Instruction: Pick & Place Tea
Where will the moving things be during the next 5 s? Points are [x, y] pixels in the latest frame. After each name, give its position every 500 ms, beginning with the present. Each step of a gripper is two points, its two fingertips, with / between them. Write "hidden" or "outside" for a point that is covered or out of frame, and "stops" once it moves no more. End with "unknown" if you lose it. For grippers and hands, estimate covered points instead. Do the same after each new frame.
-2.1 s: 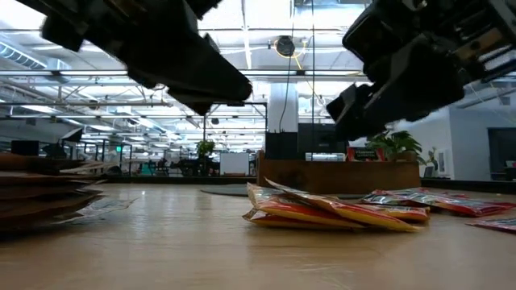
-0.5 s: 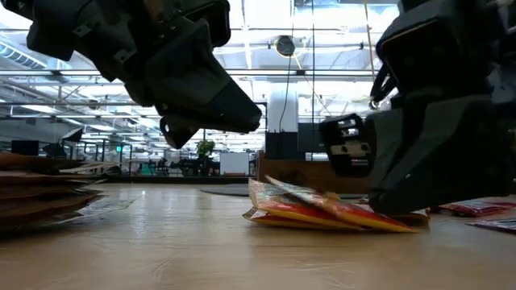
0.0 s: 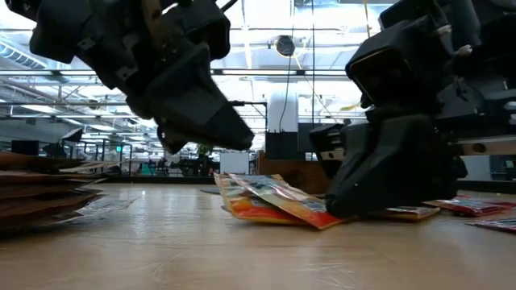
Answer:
orange mango tea packet: [290, 200] [268, 197] [267, 194] [267, 195] [269, 177] [266, 153] [262, 129] [259, 105] [261, 104] stops
orange mango tea packet: [263, 201] [239, 201] [235, 201] [235, 202] [230, 202] [222, 205] [214, 208] [206, 210] stops
orange mango tea packet: [276, 213] [272, 211] [272, 210] [272, 210] [278, 209] [281, 208] [284, 208] stops
orange mango tea packet: [390, 212] [391, 212] [393, 212] [398, 212] [407, 213] [409, 213] stops
robot's left gripper: [252, 149]/[253, 145] [243, 166]/[248, 149] [233, 180]/[240, 166] [251, 200]/[253, 195] [260, 177]/[261, 177] [232, 79]/[232, 79] [234, 85]/[234, 85] [247, 109]/[247, 109] stops
robot's right gripper: [317, 231]/[317, 231] [305, 259]/[305, 259] [305, 261]/[305, 261] [302, 257]/[302, 257] [303, 246]/[303, 245] [293, 53]/[284, 62] [286, 33]/[275, 61] [265, 59]/[259, 81] [258, 69]/[253, 87] [261, 70]/[260, 73] [258, 69]/[258, 69]

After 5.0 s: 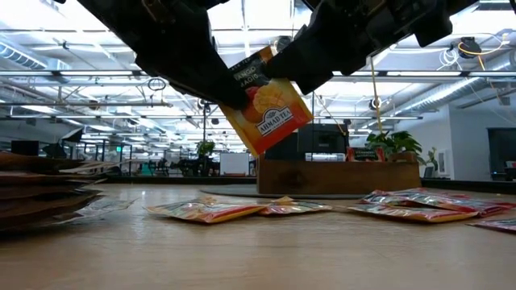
orange mango tea packet: [262, 101] [287, 98] [320, 116] [325, 146] [327, 154] [330, 163] [332, 172] [332, 172] [332, 172] [332, 172] hidden
robot's left gripper: [249, 109]/[249, 107] [214, 107]/[209, 102] [228, 95]/[225, 91] [226, 104]/[223, 101] [225, 105]/[222, 101] [227, 105]/[225, 102] [227, 106]/[225, 102] [225, 108]/[222, 104] [225, 108]/[222, 104] [222, 112]/[219, 108] [222, 112]/[219, 108]
robot's right gripper: [258, 69]/[258, 69] [288, 71]/[288, 71] [322, 102]/[322, 102] [321, 133]/[321, 133] [329, 144]/[329, 144] [330, 143]/[331, 145] [324, 127]/[325, 130] [328, 144]/[328, 144] [342, 150]/[342, 150] [344, 156]/[344, 156] [333, 160]/[333, 160]

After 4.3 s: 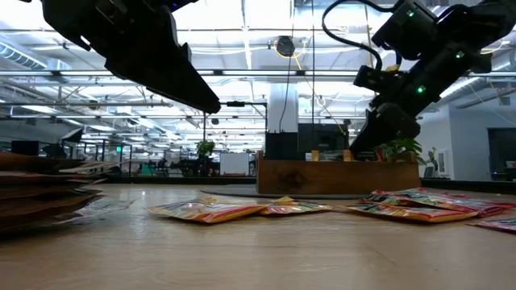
robot's left gripper: [222, 111]/[219, 108] [222, 112]/[219, 108] [222, 112]/[219, 108] [221, 112]/[220, 107] [221, 113]/[221, 107] [111, 113]/[93, 97] [15, 97]/outside outside outside outside outside
robot's right gripper: [345, 153]/[345, 152] [336, 159]/[336, 159] [327, 132]/[327, 132] [388, 88]/[388, 88] [388, 103]/[388, 103] [321, 87]/[321, 87] [207, 70]/[203, 81] [153, 95]/[154, 140] [139, 126]/[147, 166] [133, 138]/[144, 174] [117, 120]/[128, 157]

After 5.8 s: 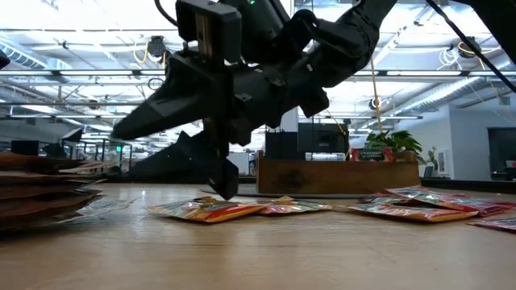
orange mango tea packet: [206, 210] [206, 210] [206, 210] [206, 210] [206, 210] [206, 210] [206, 210] [200, 211] [193, 211] stops
orange mango tea packet: [286, 207] [286, 207] [286, 207] [286, 207] [286, 207] [286, 207] [286, 207] [277, 207] [266, 208] [260, 208] [261, 208]
tan vanilla apple tea packet: [36, 164] [36, 164] [44, 156] [44, 160] [27, 193] [16, 210] [14, 211] [22, 213] [31, 216] [41, 219] [48, 223]
tan vanilla apple tea packet: [32, 179] [32, 179] [36, 174] [36, 175] [16, 218] [5, 240] [4, 242] [5, 242] [7, 243] [9, 244] [20, 250]
tan vanilla apple tea packet: [34, 193] [34, 193] [38, 190] [38, 191] [34, 197] [31, 201] [31, 201] [35, 202] [41, 204] [47, 205] [52, 205]
tan vanilla apple tea packet: [32, 208] [32, 208] [36, 206] [36, 206] [17, 252] [13, 273] [14, 274] [14, 274] [14, 274] [14, 274] [18, 270]
robot's left gripper: outside outside outside outside outside [2, 172]/outside [19, 108]/outside outside outside outside outside
robot's right gripper: [104, 128]/[116, 166] [105, 132]/[117, 169] [103, 126]/[114, 163] [105, 137]/[109, 153] [111, 147]/[111, 147] [181, 135]/[181, 135] [225, 63]/[225, 63] [179, 159]/[174, 177] [137, 169]/[139, 204] [156, 228]/[159, 252] [180, 258]/[183, 276]

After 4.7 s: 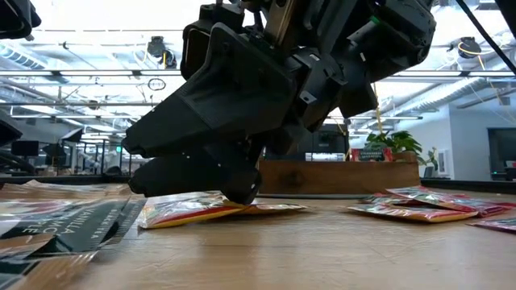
orange mango tea packet: [189, 211] [198, 211] [207, 215] [197, 218] [191, 221] [192, 221] [198, 221] [235, 221] [211, 220] [195, 219] [194, 215]
orange mango tea packet: [261, 208] [269, 206] [283, 205] [277, 207] [272, 208] [271, 208] [273, 207] [291, 207] [274, 206] [260, 204] [256, 203]
orange mango tea packet: [412, 213] [412, 213] [415, 213] [423, 215] [429, 216] stops
tan vanilla apple tea packet: [44, 220] [51, 221] [56, 218] [59, 221] [61, 223] [63, 224] [64, 226] [67, 224] [84, 215] [102, 207] [125, 200]
tan vanilla apple tea packet: [10, 245] [19, 250] [16, 250] [16, 251] [16, 251] [16, 251] [16, 251] [18, 252] [34, 255] [51, 257] [69, 254]
tan vanilla apple tea packet: [48, 205] [53, 205] [56, 206] [59, 206] stops
tan vanilla apple tea packet: [14, 274] [21, 271] [27, 273] [23, 276] [20, 278] [20, 278] [20, 278] [21, 279] [25, 283] [25, 287] [16, 288]
robot's left gripper: outside outside outside outside outside [24, 191]/outside [56, 153]/outside outside outside outside [55, 262]/outside
robot's right gripper: [157, 230]/[160, 253] [192, 257]/[195, 273] [229, 232]/[227, 252] [194, 231]/[201, 255] [184, 254]/[193, 277] [188, 266]/[194, 278] [190, 254]/[192, 266] [223, 213]/[219, 237] [195, 247]/[196, 260] [181, 256]/[188, 265] [173, 246]/[176, 251]

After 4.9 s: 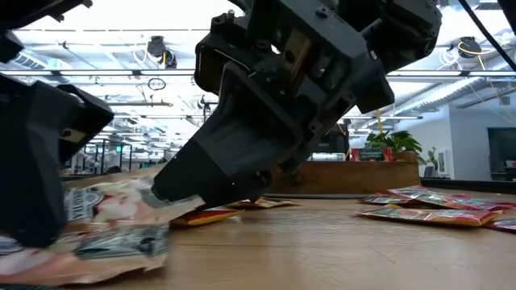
orange mango tea packet: [192, 215] [206, 213] [211, 211] stops
tan vanilla apple tea packet: [121, 202] [152, 184] [201, 143] [247, 108] [272, 101] [255, 88] [245, 91] [239, 85] [233, 66] [236, 65] [240, 70]
robot's left gripper: [48, 261]/outside [50, 264]/outside [46, 248]/outside [101, 137]/[2, 131] [206, 22]/[203, 8] [244, 100]/[248, 92] [246, 96]/[247, 94] [241, 90]/[241, 89] [230, 68]/[230, 68] [245, 66]/[245, 66] [246, 67]/[247, 67]
robot's right gripper: [172, 245]/[177, 252] [173, 225]/[173, 225] [197, 121]/[197, 121] [279, 116]/[279, 116] [289, 117]/[289, 117] [271, 106]/[271, 106] [259, 111]/[259, 111] [268, 84]/[262, 83] outside/[284, 16] [270, 58]/[267, 70] [260, 78]/[260, 79]

